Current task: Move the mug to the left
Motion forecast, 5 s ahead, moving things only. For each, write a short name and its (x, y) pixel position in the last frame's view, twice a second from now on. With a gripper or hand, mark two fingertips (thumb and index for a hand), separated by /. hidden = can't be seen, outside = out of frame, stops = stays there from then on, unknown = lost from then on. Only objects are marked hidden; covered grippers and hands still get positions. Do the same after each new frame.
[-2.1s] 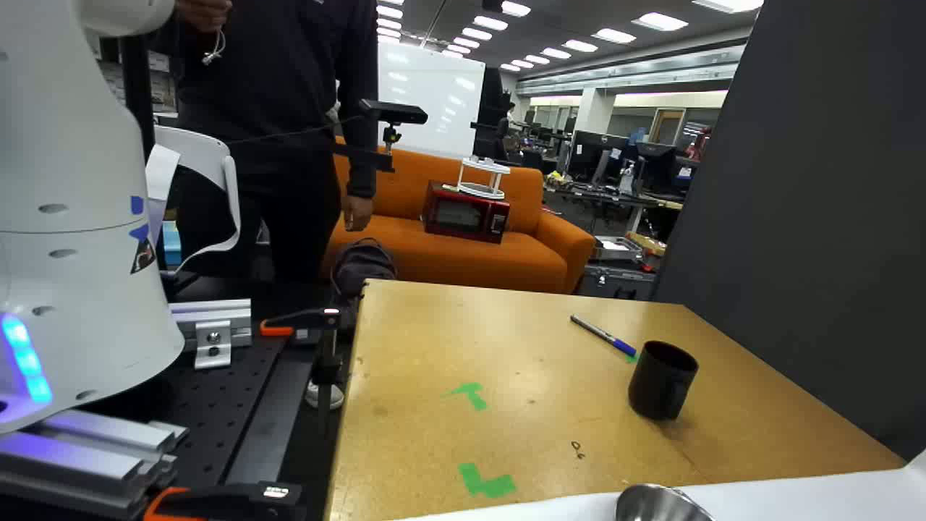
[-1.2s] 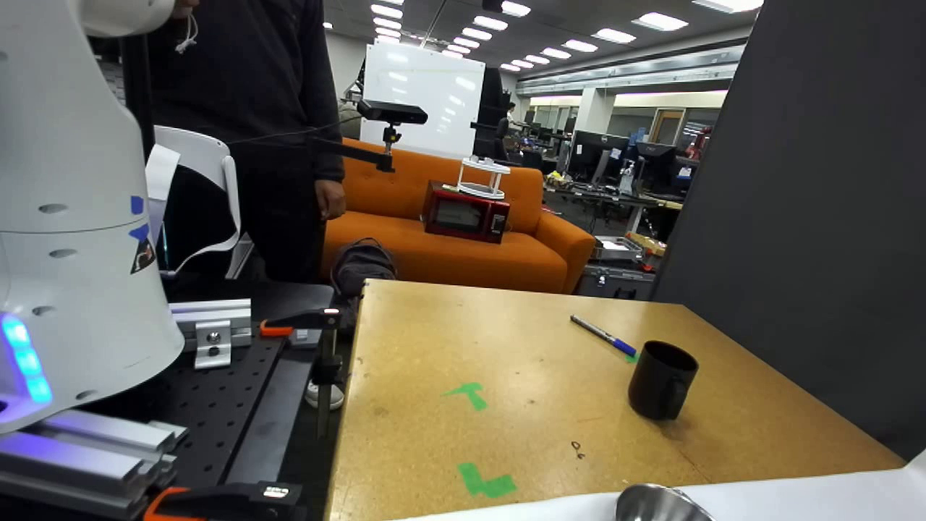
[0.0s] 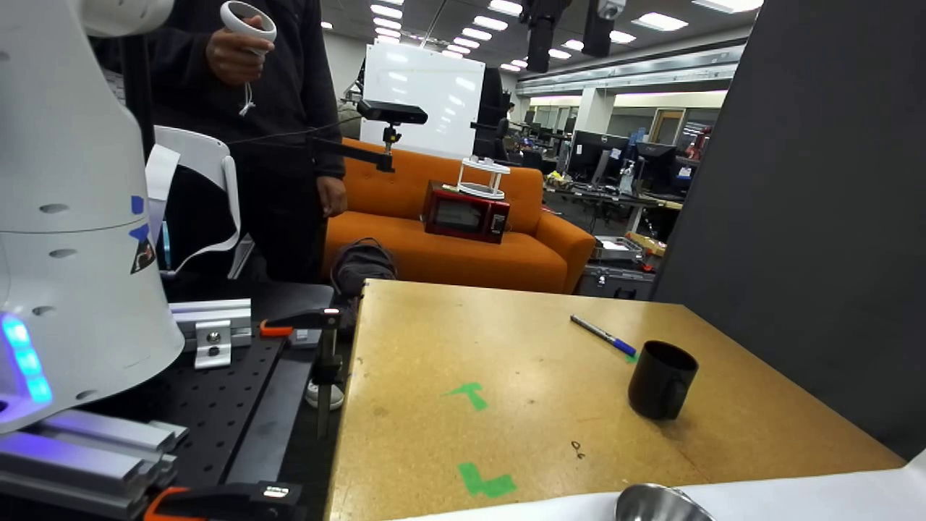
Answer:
human hand on the left: (256, 20)/(273, 46) (264, 41)/(286, 65) outside outside (231, 0)/(246, 2) (278, 3)/(296, 14) (290, 12)/(305, 31) outside outside outside outside
gripper: (599, 53)/(542, 69) (657, 114)/(578, 116) (659, 128)/(578, 127) (655, 164)/(575, 156) (674, 268)/(593, 251) (745, 318)/(657, 303) (781, 318)/(700, 306) (755, 338)/(686, 323) (755, 347)/(688, 334) (747, 353)/(682, 341) (722, 376)/(659, 364)

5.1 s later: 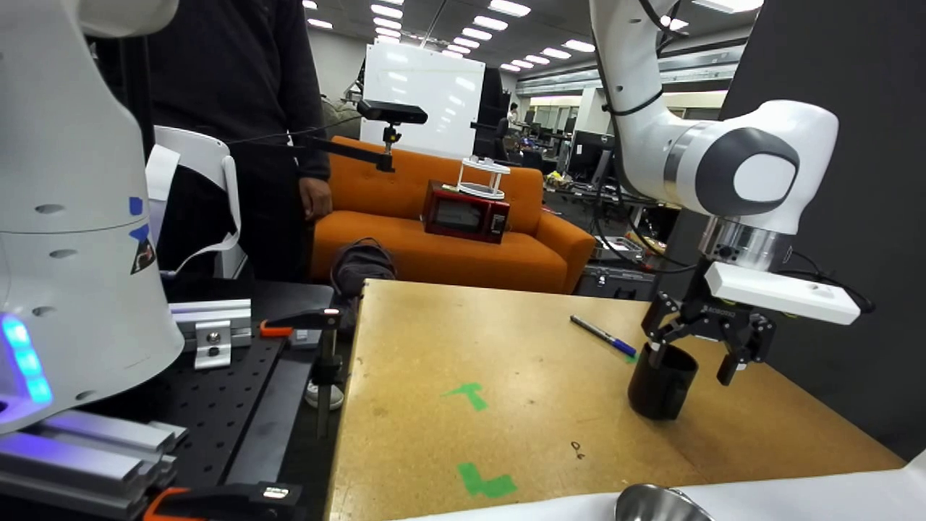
black mug: (663, 381) (663, 381) (660, 380) (657, 379) (656, 377) (657, 373) (657, 372) (621, 350) (586, 327) (546, 303) (543, 302)
human hand on the right: (307, 216)/(315, 219) (309, 214)/(318, 217) (308, 214)/(317, 217) (306, 214)/(315, 217) (305, 214)/(314, 217) (306, 214)/(314, 217) (307, 216)/(315, 219) (299, 215)/(308, 218) (292, 214)/(301, 217) stops
gripper: (721, 380)/(658, 367) (733, 407)/(670, 395) (738, 388)/(678, 381) (716, 386)/(661, 378) (691, 390)/(645, 378) (677, 388)/(658, 383) (674, 386)/(664, 383) (664, 366)/(654, 364) (600, 339)/(591, 337) (547, 317)/(538, 315) (549, 309)/(541, 306)

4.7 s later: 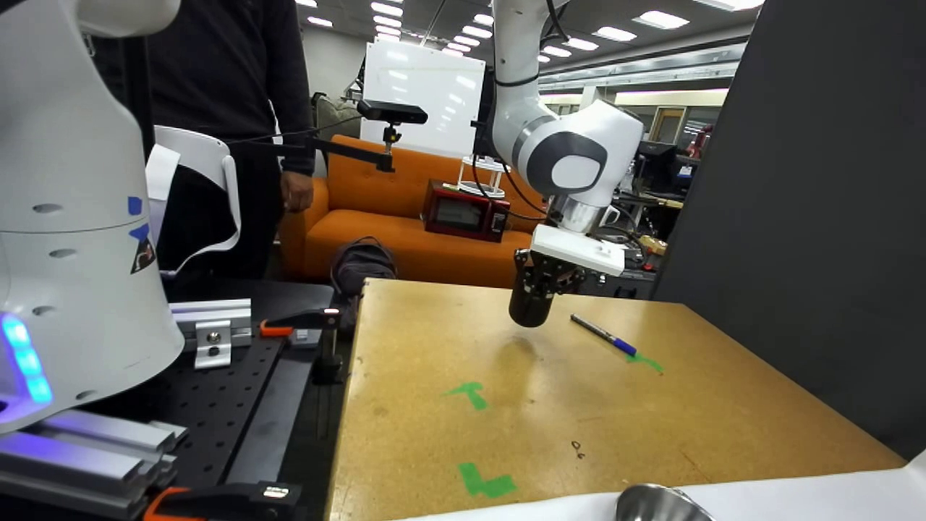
black mug: (532, 295) (546, 306) (540, 312) (543, 327) (543, 328) (541, 326) (539, 325) stops
gripper: (538, 305)/(530, 303) (555, 317)/(546, 314) (547, 318)/(538, 315) (556, 339)/(547, 337) (570, 338)/(545, 331) (580, 329)/(537, 319) (572, 318)/(530, 308) (571, 310)/(530, 299) (579, 292)/(538, 281) (584, 285)/(543, 273) (617, 267)/(573, 256)

